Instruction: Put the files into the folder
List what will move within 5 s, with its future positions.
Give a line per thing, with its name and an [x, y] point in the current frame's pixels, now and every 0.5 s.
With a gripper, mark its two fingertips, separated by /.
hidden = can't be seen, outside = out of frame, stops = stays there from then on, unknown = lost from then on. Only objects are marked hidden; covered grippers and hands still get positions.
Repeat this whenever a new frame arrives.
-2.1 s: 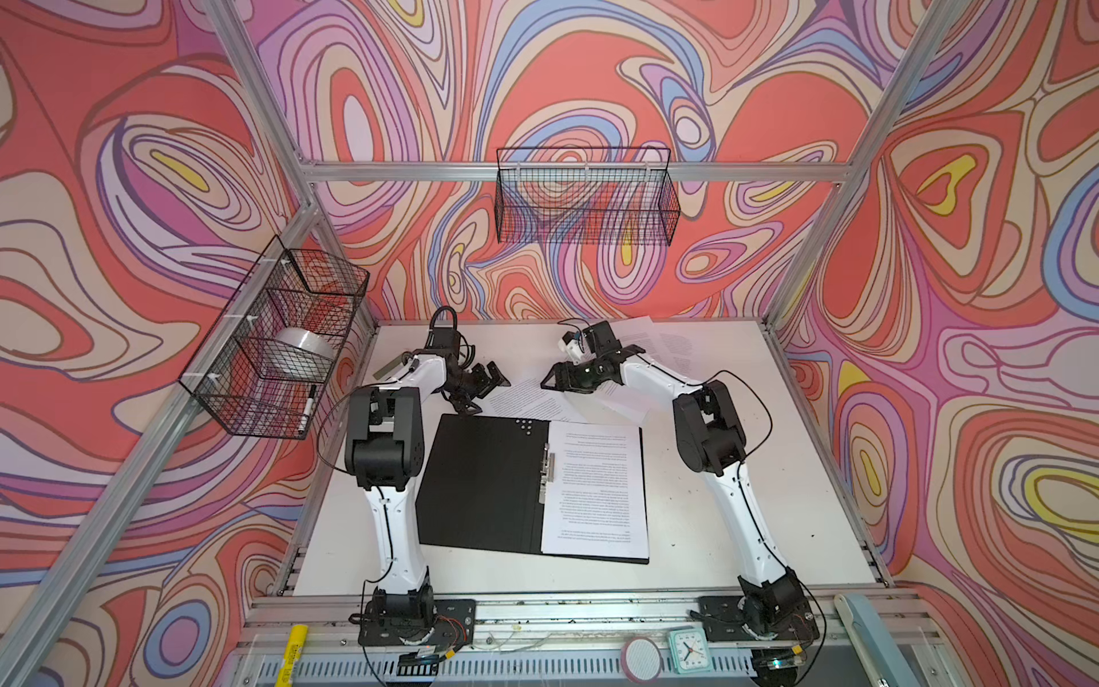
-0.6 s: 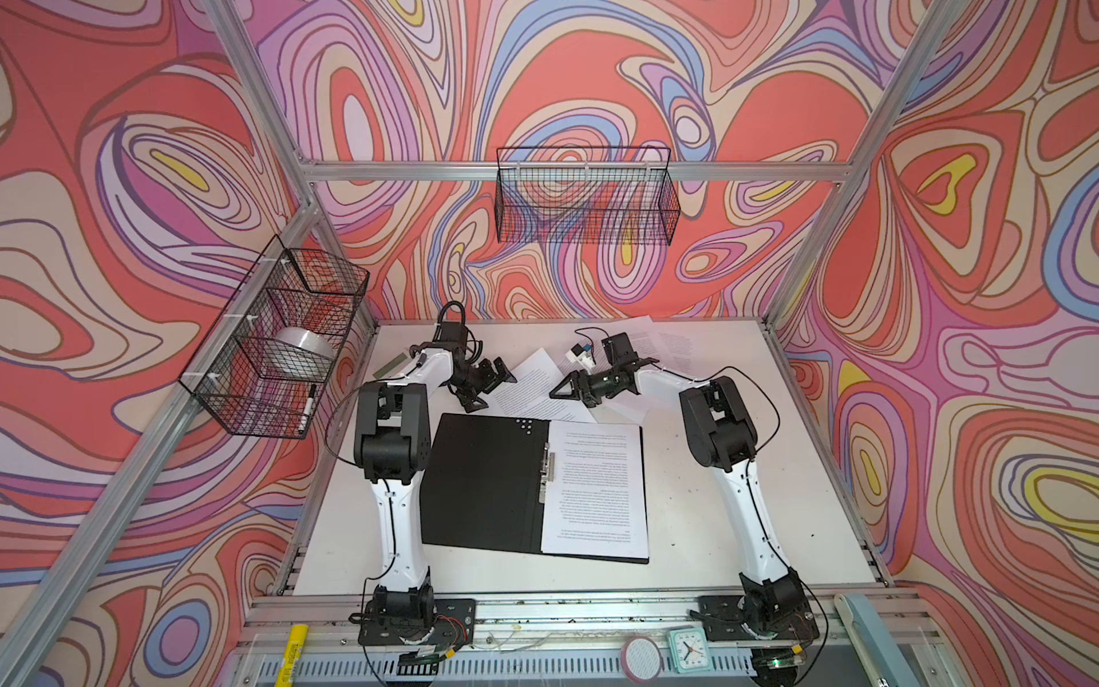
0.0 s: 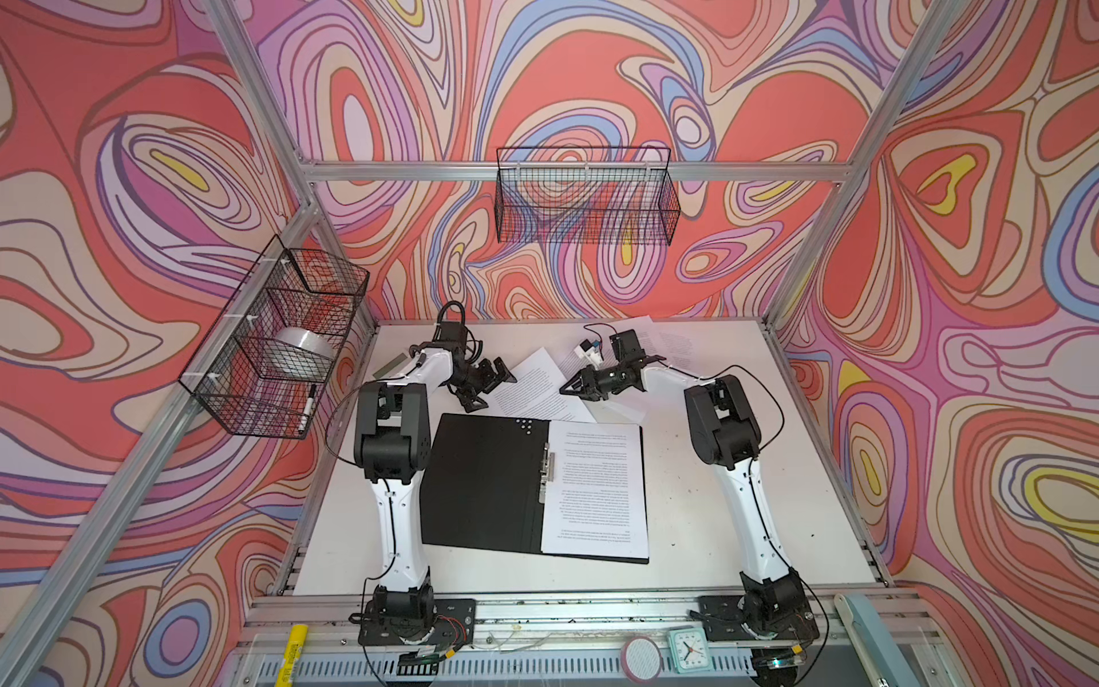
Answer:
printed paper sheet: [539, 390] [543, 386] [549, 368] [590, 345] [599, 390] [606, 439] [608, 471] [603, 477] [597, 484] stops
robot's left gripper: [489, 404]/[516, 381] [486, 398]/[513, 374] [468, 381]/[500, 358] [476, 389]/[515, 377] [490, 420]/[527, 414] [492, 414]/[529, 408] [499, 417]/[534, 411] [501, 419]/[535, 412] [501, 430]/[535, 424] stops
robot's right gripper: [561, 391]/[565, 393] [560, 380]/[560, 380] [563, 348]/[563, 348] [599, 313]/[599, 313] [598, 347]/[598, 347] [621, 382]/[621, 382] [650, 461]/[650, 461] [642, 458]/[642, 458] [637, 465]/[637, 465] stops

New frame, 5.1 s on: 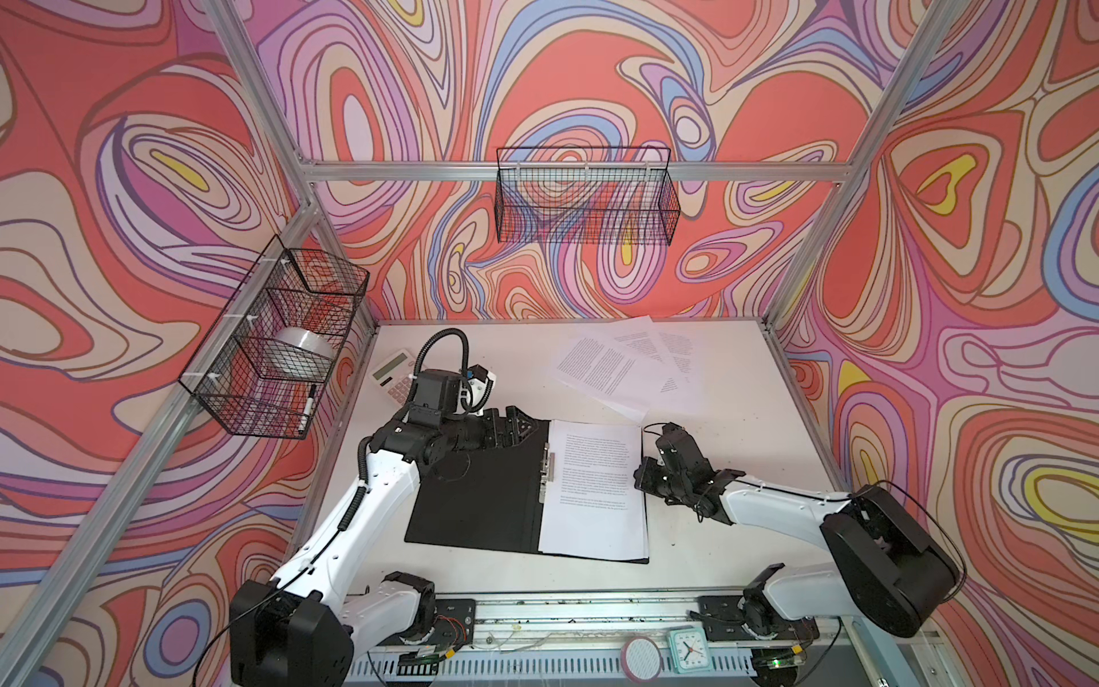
printed paper sheet: [661, 371] [661, 371] [661, 371] [661, 371] [661, 371] [659, 374] [651, 378] [646, 381] [645, 381] [639, 382] [635, 383]
robot's left gripper: [503, 432]/[536, 425] [503, 433]/[536, 426] [503, 434]/[536, 427] [501, 435]/[535, 428] [501, 438]/[535, 430] [502, 440]/[536, 432] [517, 429]/[549, 416] [555, 392]/[585, 377] [574, 379]/[599, 361] stops
robot's right gripper: [635, 474]/[635, 474] [633, 474]/[633, 474] [629, 471]/[640, 475] [658, 406]/[680, 416] [652, 368]/[670, 377] [652, 363]/[671, 370] [644, 373]/[659, 382] [641, 375]/[656, 385] [646, 372]/[662, 381] [645, 363]/[661, 370] [630, 368]/[646, 375]

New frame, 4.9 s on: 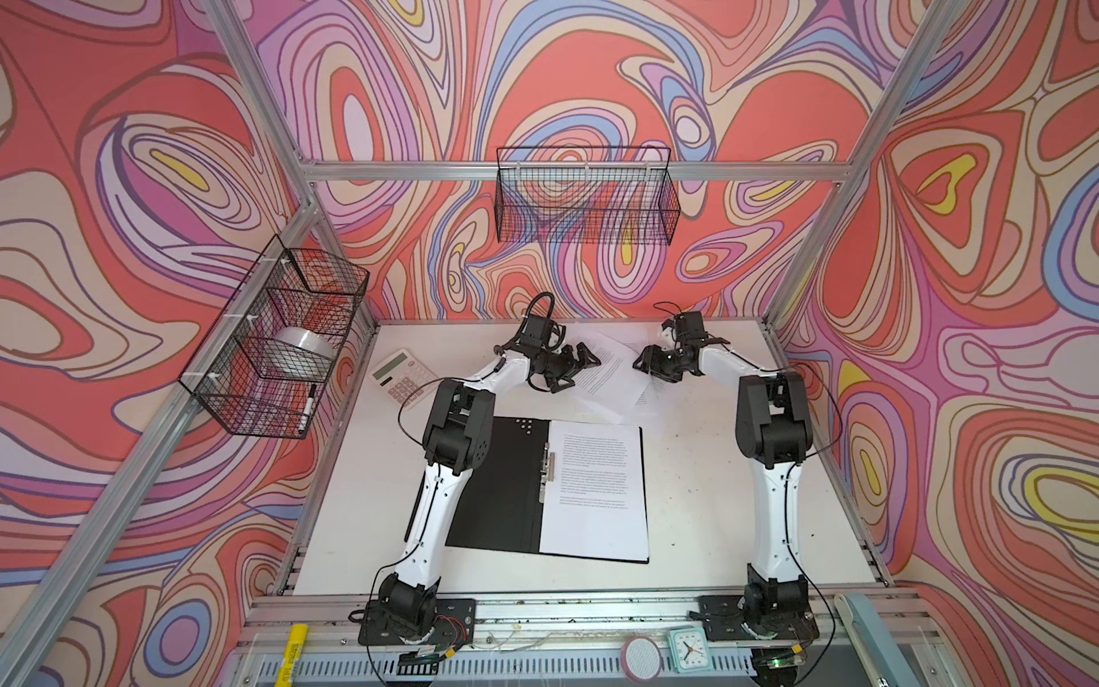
robot's right gripper: [634, 366]/[650, 372] [622, 350]/[638, 358] [620, 345]/[635, 353] [621, 359]/[635, 371] [630, 350]/[642, 363] [639, 350]/[646, 358] [642, 342]/[648, 353] [643, 348]/[648, 358] [644, 353]/[649, 362] [641, 350]/[647, 359] [644, 368]/[653, 377]

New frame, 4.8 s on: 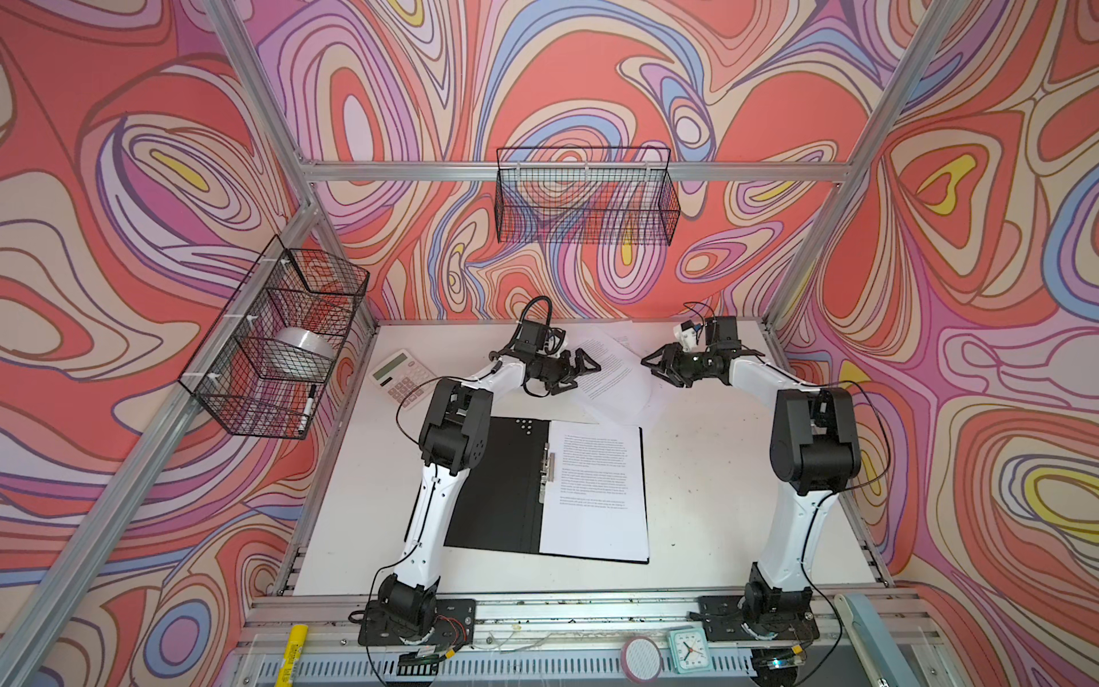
printed paper sheet: [615, 378] [615, 381] [615, 381] [614, 381] [614, 389] [617, 412] [620, 435] [620, 452] [614, 462] [609, 471] [605, 478]
robot's left gripper: [578, 386]/[600, 371] [578, 386]/[600, 371] [578, 386]/[599, 370] [578, 386]/[599, 370] [573, 383]/[595, 365] [548, 348]/[577, 332] [511, 420]/[546, 414] [508, 443]/[543, 437] stops
robot's right gripper: [643, 361]/[651, 370] [645, 380]/[654, 387] [650, 377]/[660, 383] [653, 383]/[657, 386] [654, 359]/[654, 359] [662, 332]/[662, 332] [655, 430]/[655, 430] [668, 474]/[668, 474] [653, 495]/[653, 495] [640, 518]/[640, 518] [634, 526]/[634, 526]

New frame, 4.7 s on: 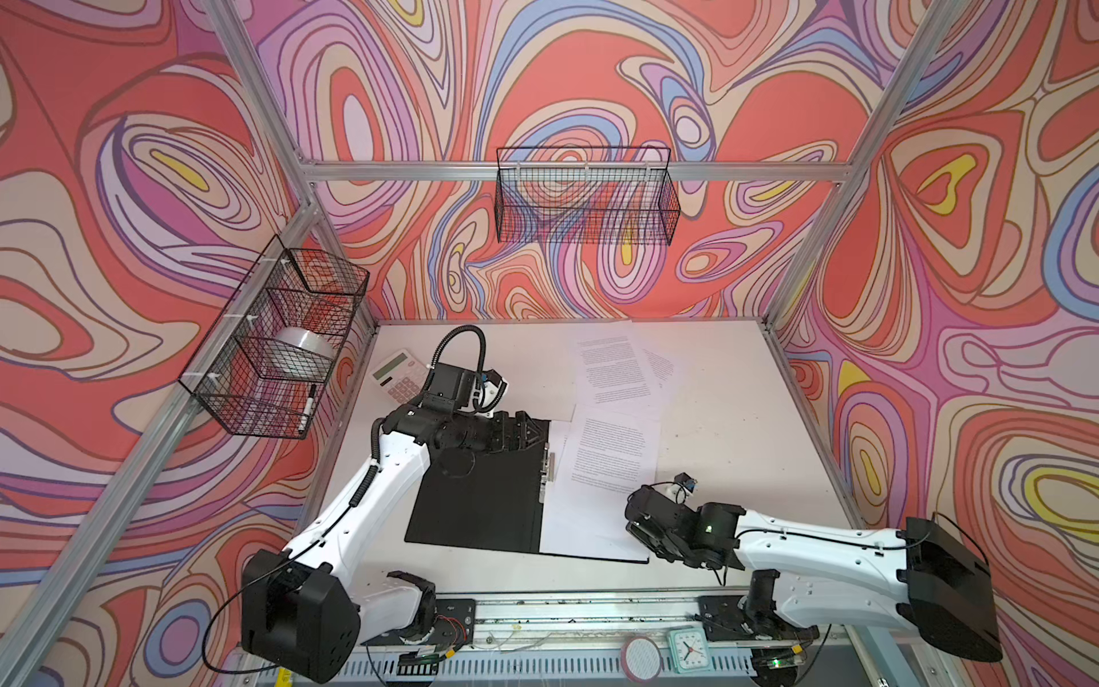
printed paper sheet: [608, 474] [603, 480] [598, 486] [594, 489] [594, 489] [594, 489] [594, 489] [594, 489] [581, 493] [568, 496] [568, 496]
open black folder: [532, 486] [532, 486] [532, 486] [532, 486] [532, 486] [532, 486] [532, 486] [532, 486] [519, 490] [507, 495] [507, 495]
robot's left gripper: [508, 442]/[542, 436] [508, 442]/[542, 435] [508, 444]/[543, 436] [508, 445]/[543, 437] [507, 444]/[542, 436] [508, 445]/[542, 436] [501, 491]/[537, 475] [493, 498]/[529, 479] [498, 460]/[534, 442] [538, 426]/[573, 412] [582, 395]/[613, 382]
robot's right gripper: [636, 522]/[636, 522] [633, 530]/[633, 530] [634, 535]/[634, 535] [633, 538]/[633, 538] [627, 535]/[635, 536] [621, 516]/[659, 525] [644, 445]/[677, 459] [624, 436]/[651, 447] [594, 441]/[620, 453] [626, 391]/[648, 404] [639, 369]/[662, 380]

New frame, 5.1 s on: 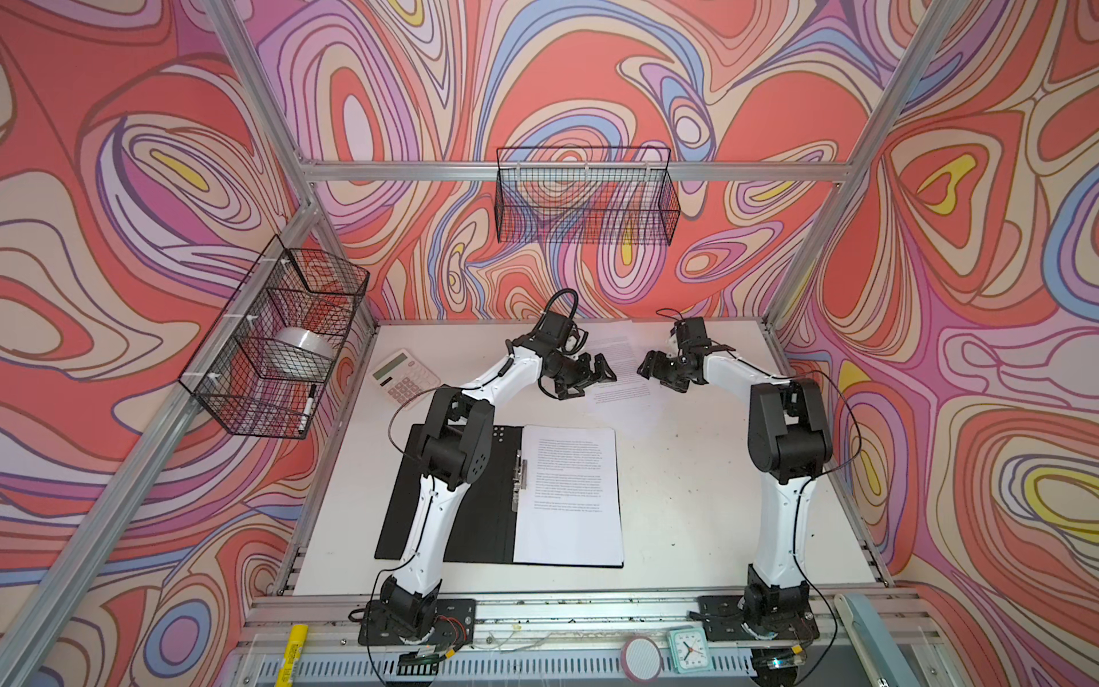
printed paper sheet: [613, 366] [611, 367] [609, 368] [606, 368] [606, 368] [604, 364] [606, 361] [629, 342] [647, 333] [577, 369] [577, 416]
robot's left gripper: [587, 393]/[617, 379] [592, 401]/[619, 385] [581, 403]/[608, 388] [579, 403]/[607, 389] [579, 403]/[607, 390] [579, 404]/[606, 391] [578, 404]/[606, 391] [569, 368]/[601, 358] [523, 415]/[559, 415] [490, 433]/[529, 436] [488, 431]/[526, 430]
robot's right gripper: [639, 371]/[662, 381] [634, 379]/[656, 389] [629, 383]/[650, 394] [623, 384]/[642, 396] [612, 359]/[629, 370] [614, 357]/[623, 362] [620, 354]/[620, 354] [643, 327]/[643, 327] [646, 321]/[646, 321] [576, 363]/[576, 363] [595, 396]/[595, 396]

